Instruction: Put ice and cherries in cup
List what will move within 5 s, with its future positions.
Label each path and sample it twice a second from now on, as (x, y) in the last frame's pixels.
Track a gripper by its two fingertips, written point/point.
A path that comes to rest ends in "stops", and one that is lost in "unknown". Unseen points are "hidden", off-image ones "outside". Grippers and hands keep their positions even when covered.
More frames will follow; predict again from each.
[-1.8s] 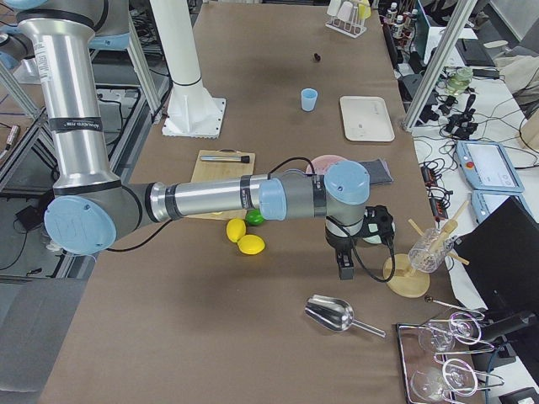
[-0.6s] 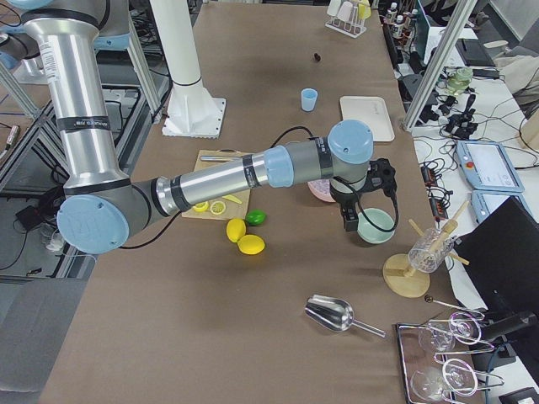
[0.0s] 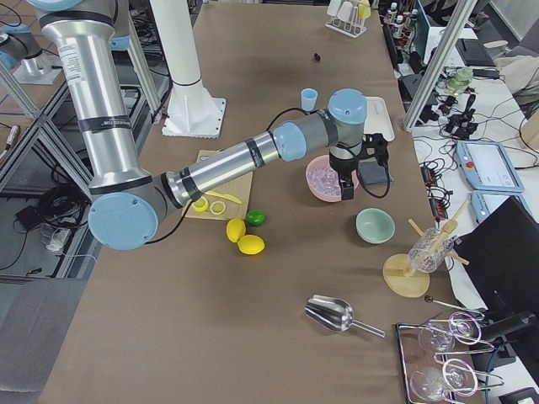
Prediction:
clear ice cube: (320, 180) (320, 180) (320, 180) (320, 180) (320, 180) (320, 180) (320, 180) (322, 163) (324, 143) (322, 127) (316, 113)
robot's left gripper: outside outside outside outside outside outside outside outside outside (324, 2)/(320, 7) (325, 10)/(321, 15)
robot's right gripper: (340, 173)/(345, 198) (337, 156)/(342, 176) (327, 161)/(330, 179) (321, 164)/(322, 182) (317, 166)/(318, 184) (318, 171)/(319, 183) (318, 174)/(319, 181) (321, 172)/(321, 176) (326, 148)/(326, 152) (318, 106)/(319, 109) (317, 86)/(317, 89)

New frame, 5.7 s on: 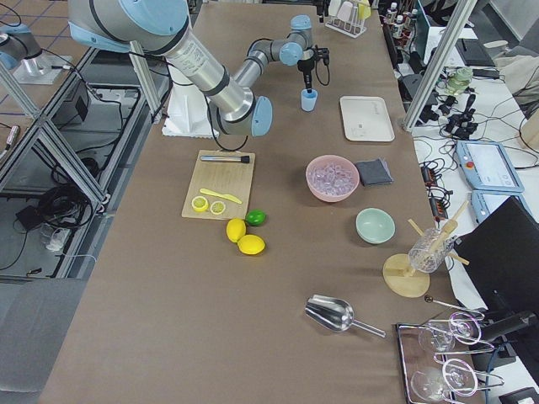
clear ice cube: (332, 182) (332, 182) (332, 182) (332, 182) (332, 182) (332, 182) (332, 182) (332, 182) (332, 182) (331, 175) (328, 155)
robot's right gripper: (309, 90)/(310, 93) (309, 89)/(310, 94) (329, 92)/(332, 106) (328, 144)/(337, 158) (328, 162)/(340, 177) (329, 171)/(342, 185) (328, 172)/(340, 187) (326, 173)/(337, 186) (329, 180)/(333, 184) (330, 178)/(334, 182) (332, 171)/(335, 175)

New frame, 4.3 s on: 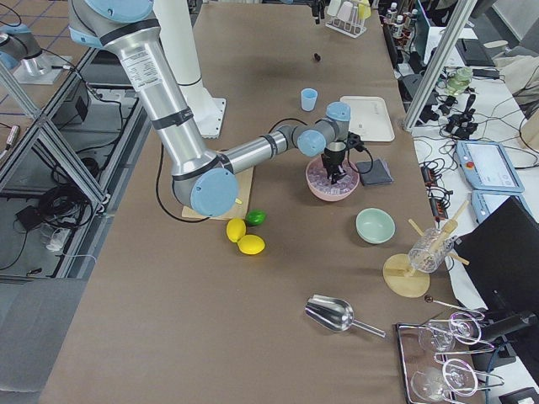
clear ice cube: (332, 182) (329, 162) (327, 143) (323, 121) (314, 94) (311, 91) (309, 93) hidden hidden hidden hidden
robot's right gripper: (330, 179)/(333, 183) (331, 175)/(335, 179) (331, 154)/(333, 158) (322, 114)/(324, 118) (313, 90)/(314, 93) (310, 88)/(311, 91) (308, 88)/(309, 93) (318, 77)/(320, 90) (339, 101)/(337, 118) (338, 152)/(335, 172) (335, 172)/(331, 193)

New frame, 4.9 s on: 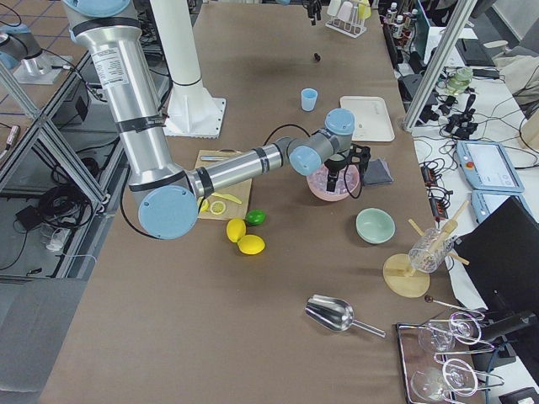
robot's right gripper: (335, 169)/(331, 189) (336, 178)/(333, 199) (335, 180)/(333, 201) (336, 181)/(335, 201) (337, 188)/(337, 204) (337, 185)/(337, 201) (337, 185)/(337, 199) (337, 185)/(337, 196) (336, 186)/(336, 195) (336, 187)/(336, 192) (338, 178)/(338, 183)

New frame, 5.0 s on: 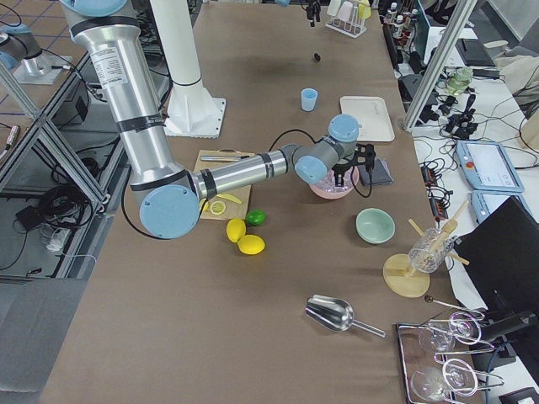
clear ice cube: (339, 184) (331, 142) (322, 102) (319, 97) (315, 92) (312, 87) (312, 89) hidden hidden hidden hidden
robot's left gripper: (316, 22)/(311, 27) (317, 23)/(312, 27) (318, 24)/(313, 28) (319, 26)/(314, 31) (319, 26)/(314, 31) (319, 26)/(314, 31) (318, 26)/(313, 31) (318, 26)/(313, 31) (319, 30)/(314, 35) (319, 45)/(315, 51) (319, 49)/(315, 56)
robot's right gripper: (338, 178)/(338, 183) (337, 142)/(337, 146) (322, 97)/(322, 101) (313, 82)/(312, 85) (313, 83)/(312, 86) (313, 85)/(312, 88) (313, 87)/(312, 90) (313, 88)/(312, 91) (315, 83)/(313, 92) (333, 85)/(332, 101) (350, 140)/(355, 160)

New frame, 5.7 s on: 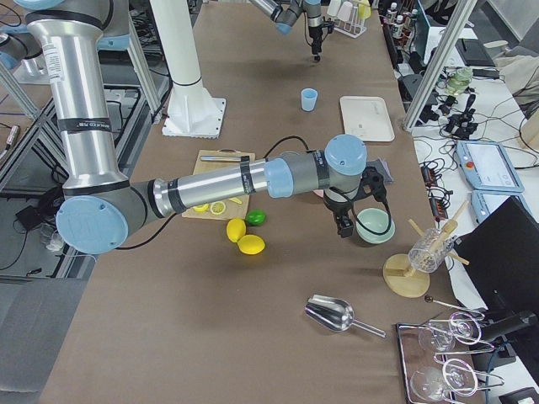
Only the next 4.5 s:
dark cherries: (318, 57) (318, 57) (321, 58) (323, 60) (319, 72) (316, 80) (313, 85) hidden hidden hidden
robot's left gripper: (318, 53)/(315, 60) (317, 56)/(315, 61) (318, 57)/(317, 59) (326, 53)/(325, 55) (323, 63)/(323, 64) (317, 76)/(317, 77) (314, 81)/(314, 82) (313, 82)/(313, 84) (312, 84)/(312, 86) (317, 73)/(314, 80)
robot's right gripper: (331, 204)/(342, 231) (327, 208)/(337, 235) (326, 208)/(336, 236) (326, 208)/(337, 236) (322, 212)/(332, 240) (318, 220)/(326, 249) (321, 219)/(329, 249) (322, 226)/(329, 255) stops

